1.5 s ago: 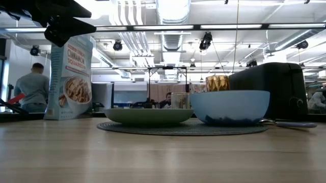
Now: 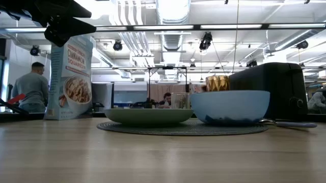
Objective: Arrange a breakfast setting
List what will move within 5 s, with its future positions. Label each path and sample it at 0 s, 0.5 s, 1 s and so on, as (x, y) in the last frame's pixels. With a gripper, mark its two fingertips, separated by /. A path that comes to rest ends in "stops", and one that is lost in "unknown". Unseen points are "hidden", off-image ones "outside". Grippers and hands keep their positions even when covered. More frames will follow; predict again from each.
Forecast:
red fruit: hidden hidden (154, 65) (135, 82) (130, 89) (132, 97) (127, 102) (123, 103) stops
robot's right gripper: outside (208, 22)/(217, 28) (153, 52)/(163, 57) (132, 72)/(142, 75) (129, 82)/(139, 84) (127, 82)/(142, 84) (131, 78)/(148, 79) (175, 55)/(185, 57) (211, 47)/(216, 55) (231, 53)/(232, 63) (237, 61)/(237, 72)

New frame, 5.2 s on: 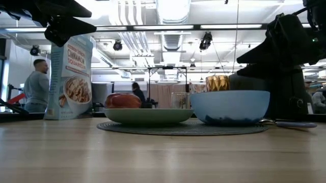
robot's left gripper: (95, 29)/(91, 16) (95, 29)/(91, 16) (95, 29)/(91, 16) (96, 27)/(92, 14) (98, 21)/(95, 6) (98, 21)/(95, 6) (97, 22)/(94, 8) (97, 22)/(94, 8) (97, 22)/(94, 9) (97, 22)/(94, 9) (97, 24)/(94, 12)
robot's right gripper: (237, 61)/(237, 72) (237, 61)/(237, 72) (234, 56)/(235, 69) (217, 45)/(226, 55) (225, 62)/(240, 63) (214, 65)/(229, 63) (207, 63)/(218, 62) (211, 76)/(222, 75) (211, 85)/(217, 84) (210, 76)/(210, 76) (210, 79)/(211, 80)

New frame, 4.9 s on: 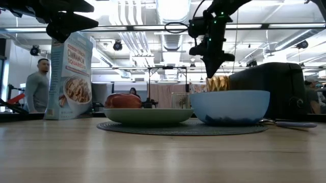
amber faceted glass of juice: (218, 96) (218, 96) (211, 87) (188, 79) (183, 82) (183, 86) (183, 91) (183, 93) stops
robot's right gripper: (210, 77)/(210, 77) (210, 84)/(212, 84) (207, 78)/(207, 78) (182, 59)/(182, 59) (181, 73)/(181, 73) (180, 73)/(180, 73) (177, 72)/(177, 72) (177, 77)/(177, 77) (177, 77)/(179, 77) (183, 49)/(186, 51) (210, 43)/(212, 44)

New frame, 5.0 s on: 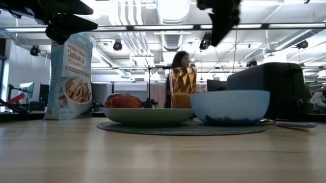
robot's left gripper: (96, 26)/(93, 13) (96, 26)/(93, 14) (95, 25)/(90, 11) (95, 23)/(90, 9) (88, 1)/outside outside (77, 25)/(74, 10) (78, 47)/(76, 36) stops
robot's right gripper: (210, 43)/(212, 44) (225, 42)/(225, 47) (244, 61)/(242, 66) (250, 75)/(248, 79) (250, 76)/(248, 80) (250, 76)/(249, 80) (250, 76)/(248, 80) (249, 73)/(248, 78) stops

